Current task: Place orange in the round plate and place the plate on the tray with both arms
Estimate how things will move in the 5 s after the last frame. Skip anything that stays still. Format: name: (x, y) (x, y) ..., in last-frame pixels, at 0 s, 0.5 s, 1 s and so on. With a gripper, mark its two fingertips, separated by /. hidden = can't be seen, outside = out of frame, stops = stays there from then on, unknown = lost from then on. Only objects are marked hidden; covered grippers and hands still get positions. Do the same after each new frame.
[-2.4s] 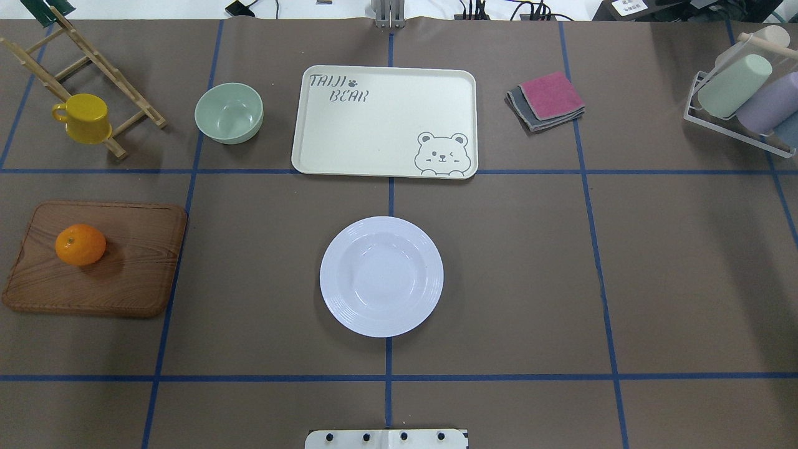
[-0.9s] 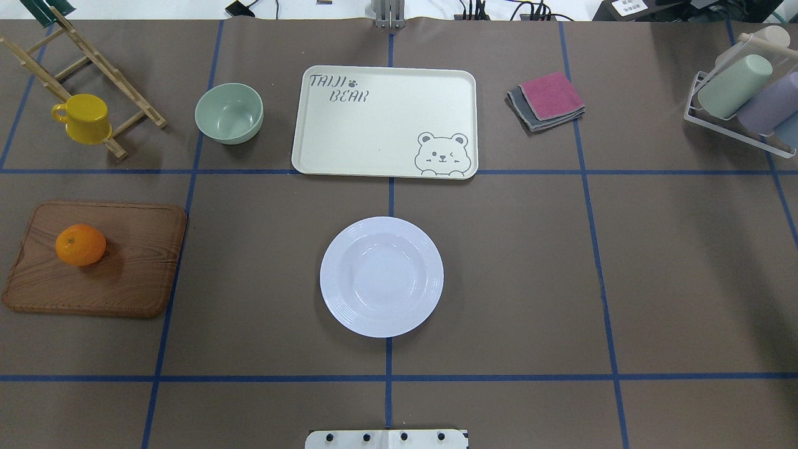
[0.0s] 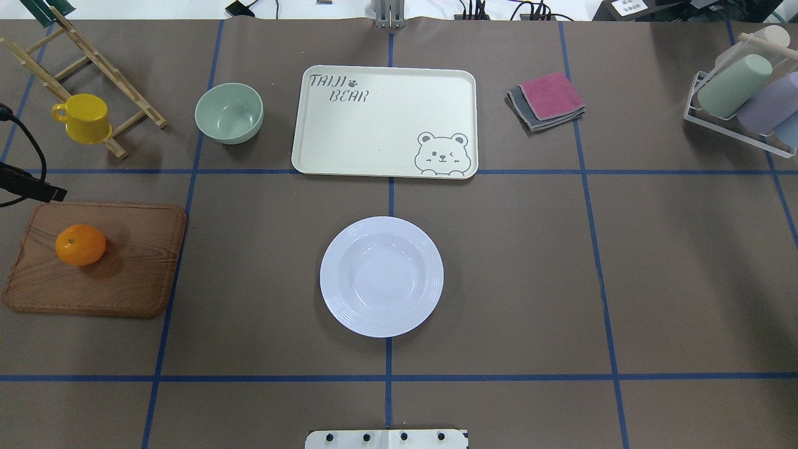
orange: (80, 244) (80, 244) (80, 244) (83, 243) (101, 232) (120, 221) (211, 190) (323, 224) (386, 258) (382, 260) (378, 262)
robot's left gripper: (22, 175)/(62, 195) (51, 205)/(90, 225) (54, 221)/(93, 240) (58, 230)/(96, 249) (65, 233)/(98, 250) (102, 217)/(132, 230) (200, 185)/(236, 191) (312, 222)/(352, 225) (368, 255)/(406, 257) (353, 256)/(400, 258) (330, 241)/(380, 247)

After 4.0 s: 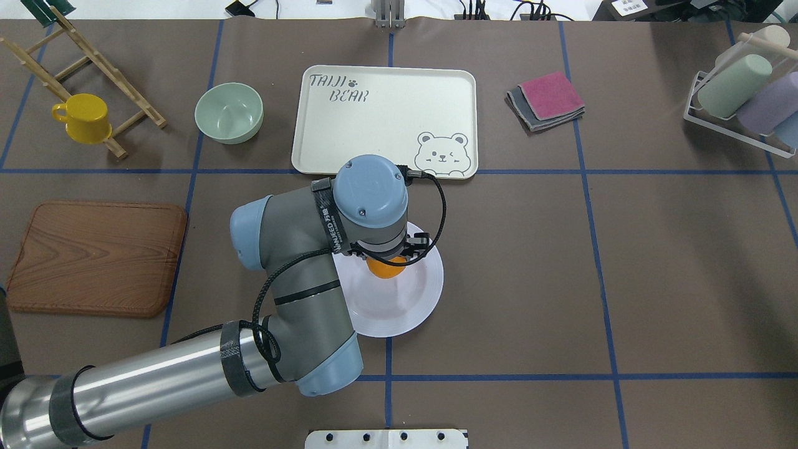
orange: (387, 258) (382, 260) (378, 262) (373, 264) (373, 264) (373, 264) (373, 264) (373, 264) (373, 264) (371, 262) (362, 248)
round white plate: (382, 276) (382, 276) (382, 276) (382, 276) (382, 276) (382, 276) (382, 276) (382, 276) (382, 276) (380, 273) (372, 261)
robot's left gripper: (367, 255)/(406, 257) (354, 256)/(401, 259) (334, 243)/(385, 248) (209, 191)/(259, 209) (17, 121)/(63, 152) outside outside outside outside stops
robot's right gripper: outside outside outside (755, 177)/(797, 170) (632, 163)/(674, 168) (526, 186)/(570, 201) (436, 242)/(478, 265) (414, 273)/(449, 300) (416, 278)/(445, 300) (409, 275)/(433, 293) (414, 264)/(421, 270)

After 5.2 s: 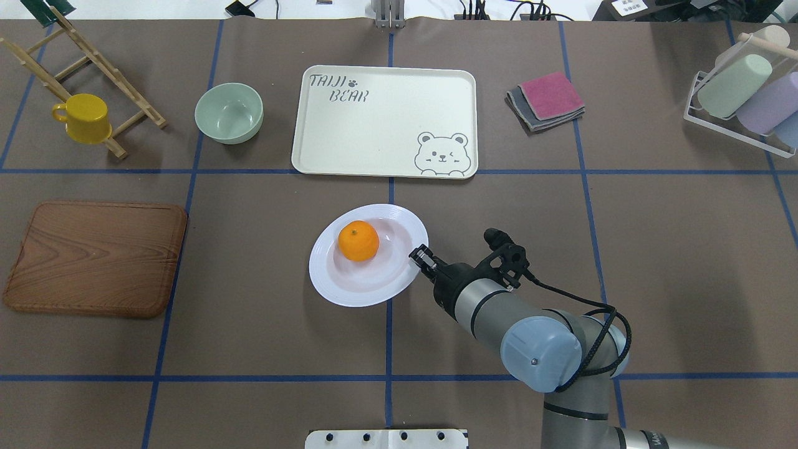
orange: (358, 241) (361, 191) (364, 142) (375, 101) (387, 84) (383, 98) stops
round white plate: (368, 254) (370, 204) (372, 154) (382, 111) (394, 94) (390, 110) stops
robot's right gripper: (414, 253)/(418, 257) (416, 214)/(417, 216) (419, 164)/(420, 166) (425, 108)/(425, 110) (430, 101)/(431, 104) (411, 128)/(420, 144) (421, 129)/(453, 156) (483, 109)/(530, 123) (613, 92)/(661, 91) (760, 115)/outside outside

